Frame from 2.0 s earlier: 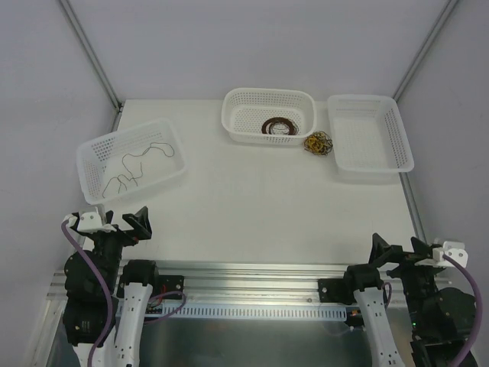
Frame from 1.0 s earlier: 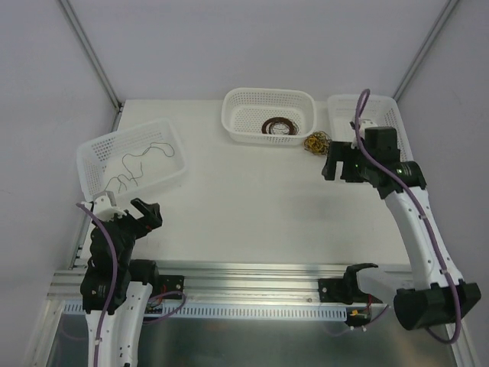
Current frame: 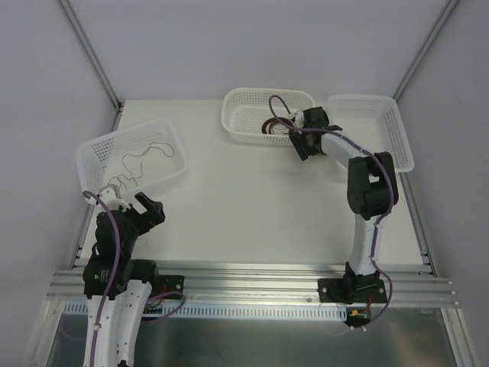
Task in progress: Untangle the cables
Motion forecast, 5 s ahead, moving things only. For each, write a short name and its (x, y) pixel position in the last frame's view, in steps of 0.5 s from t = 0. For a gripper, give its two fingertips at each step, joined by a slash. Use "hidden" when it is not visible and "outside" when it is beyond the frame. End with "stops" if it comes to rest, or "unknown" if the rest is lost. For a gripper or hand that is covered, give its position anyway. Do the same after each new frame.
tangled yellow and dark cable bundle: hidden hidden hidden (270, 184) (260, 216) (260, 216) (261, 216) (261, 215) (266, 212) (289, 197) (290, 203)
thin dark brown cable: hidden hidden hidden (270, 184) (260, 216) (260, 216) (260, 216) (260, 215) (259, 211) (254, 203) (243, 209)
thin yellow cable: hidden hidden hidden (268, 185) (258, 218) (259, 218) (260, 218) (261, 217) (265, 213) (285, 199) (283, 205)
robot's left gripper: (134, 215)/(160, 203) (134, 215)/(159, 203) (134, 215)/(159, 203) (134, 215)/(160, 203) (162, 211)/(184, 202) (197, 220)/(221, 215) (230, 222)/(253, 225) (251, 224)/(259, 226) (251, 225)/(251, 225) (218, 193)/(219, 193) (196, 205)/(197, 205)
robot's right gripper: (305, 156)/(320, 147) (311, 151)/(316, 148) (309, 158)/(309, 158) (272, 187)/(272, 187) (271, 215)/(288, 205) (288, 202)/(308, 197) (278, 210)/(296, 207) (264, 218)/(278, 218) (273, 220)/(273, 220) (309, 184)/(309, 184) (316, 194)/(316, 194)

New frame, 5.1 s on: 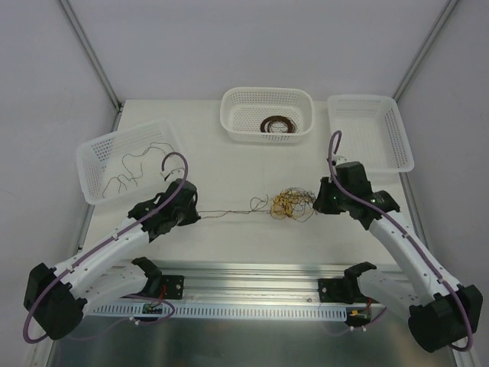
tangled yellow and dark cable bundle: (290, 204) (255, 234) (258, 233) (278, 216) (307, 188) (309, 206) (309, 221) (309, 221) (312, 225) (322, 231) (335, 237)
thin dark brown cable: (241, 209) (223, 225) (224, 224) (227, 218) (217, 211) (204, 215) (206, 214) (206, 214) (207, 215) (195, 192) (174, 154)
thin yellow cable: (283, 206) (249, 233) (251, 232) (265, 217) (277, 198) (263, 213) (260, 218) (260, 218) (261, 220) (269, 223) (280, 226)
robot's left gripper: (195, 213)/(196, 213) (195, 228)/(195, 228) (195, 228)/(196, 227) (186, 227)/(187, 227) (175, 221)/(176, 221) (170, 218)/(185, 212) (175, 206)/(199, 199) (191, 202)/(206, 197) (197, 197)/(198, 197) (184, 139)/(185, 139) (141, 79)/(142, 79)
robot's right gripper: (315, 206)/(316, 206) (291, 204)/(307, 201) (254, 231)/(267, 225) (286, 210)/(286, 210) (338, 165)/(338, 165) (317, 197)/(327, 199) (291, 196)/(312, 193) (268, 210)/(287, 203) (267, 217)/(285, 211) (285, 223)/(302, 222) (291, 219)/(307, 221)

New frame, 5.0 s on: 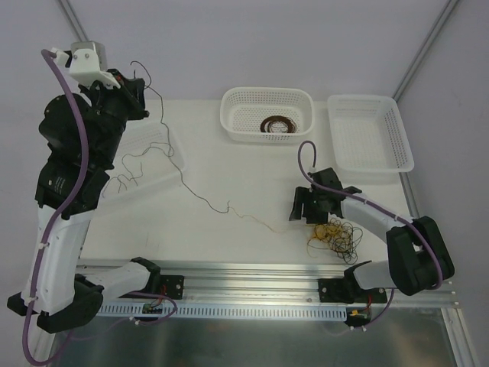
thin dark brown cable: (174, 154) (155, 135) (125, 113) (174, 149) (223, 187) (225, 172) (246, 175) (259, 113) (274, 75) (260, 92) (250, 118)
thin yellow cable: (280, 226) (284, 217) (277, 228) (280, 231) stops
robot's left gripper: (141, 79)/(142, 79) (107, 82)/(109, 82) (118, 92)/(120, 92) (197, 126)/(198, 126) (227, 146)/(228, 147) (229, 148)/(230, 148) (211, 171)/(216, 174) (188, 187)/(212, 197) (188, 207)/(214, 211) (196, 208)/(221, 211) (199, 207)/(224, 211)
robot's right gripper: (291, 219)/(307, 221) (293, 219)/(309, 222) (296, 219)/(314, 221) (276, 178)/(291, 171) (239, 172)/(251, 162) (230, 167)/(231, 166) (246, 153)/(246, 153) (272, 100)/(272, 100) (276, 52)/(276, 52) (275, 74)/(276, 73) (269, 112)/(291, 108)

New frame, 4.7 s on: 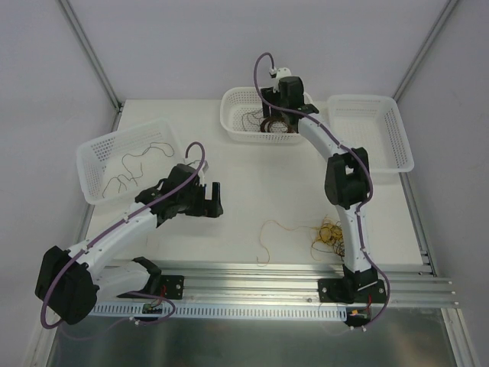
tangled yellow and dark cable bundle: (339, 239) (339, 239) (339, 239) (334, 240) (295, 218) (274, 206) (274, 206) (274, 205) (288, 204) (307, 204) (314, 208)
thin yellow cable: (282, 233) (282, 233) (282, 233) (280, 230) (247, 225) (228, 222) (226, 221) (230, 223) (223, 201) (205, 173) (190, 159)
robot's left gripper: (197, 208)/(222, 211) (203, 209)/(226, 213) (219, 219)/(241, 226) (228, 223)/(250, 231) (225, 220)/(247, 228) (225, 205)/(245, 216) (235, 205)/(243, 211) (239, 210)/(240, 210) (228, 183)/(228, 183) (185, 149)/(186, 149) (173, 129)/(174, 129)
robot's right gripper: (264, 108)/(281, 104) (283, 116)/(308, 115) (323, 192)/(350, 201) (330, 231)/(350, 247) (281, 203)/(301, 210) (278, 188)/(299, 191) (276, 197)/(296, 201) (267, 201)/(286, 206) (285, 207)/(286, 207) (319, 206)/(320, 206) (321, 209)/(324, 210)

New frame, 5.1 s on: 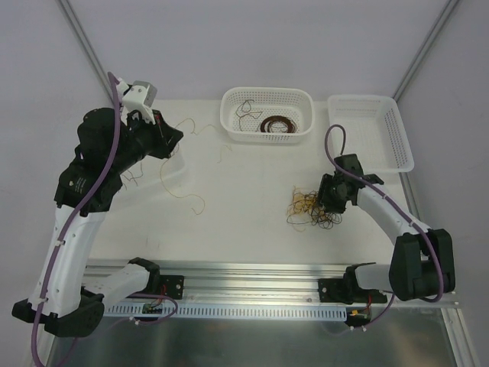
thin yellow cable: (191, 157) (209, 183) (228, 194) (228, 195) (233, 201) (243, 186) (296, 151) (355, 131) (361, 127) (361, 138) (362, 144)
robot's left gripper: (181, 132)/(183, 132) (212, 155)/(212, 156) (233, 169)/(234, 169) (240, 172)/(240, 173) (245, 175)/(245, 175) (232, 169)/(245, 179) (216, 177)/(239, 190) (213, 196)/(236, 204) (214, 199)/(238, 204) stops
robot's right gripper: (314, 206)/(324, 209) (286, 170)/(304, 165) (246, 165)/(260, 151) (240, 163)/(243, 159) (238, 155)/(238, 155) (253, 145)/(253, 145) (317, 115)/(317, 115) (389, 93)/(389, 93) (406, 107)/(406, 107) (402, 108)/(403, 109) (379, 111)/(395, 125)

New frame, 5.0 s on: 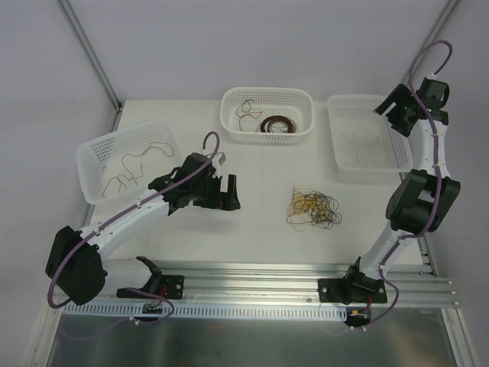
tangled yellow and dark cable bundle: (314, 209) (314, 209) (285, 216) (279, 217) (273, 219) (273, 219) (270, 218) (273, 211) (286, 205) (279, 211) (277, 213)
robot's left gripper: (216, 203)/(240, 206) (219, 210)/(242, 211) (216, 220)/(238, 221) (225, 213)/(246, 214) (238, 202)/(258, 203) (254, 200)/(265, 205) (258, 205)/(259, 205) (250, 190)/(251, 191) (211, 190)/(211, 190) (224, 209)/(225, 209) (227, 211)/(230, 211)
robot's right gripper: (376, 111)/(392, 126) (310, 178)/(330, 185) (277, 215)/(295, 216) (273, 201)/(291, 199) (280, 210)/(297, 209) (276, 215)/(293, 215) (275, 223)/(291, 225) (294, 220)/(294, 220) (323, 210)/(323, 210) (301, 201)/(311, 202) (274, 203)/(288, 199)

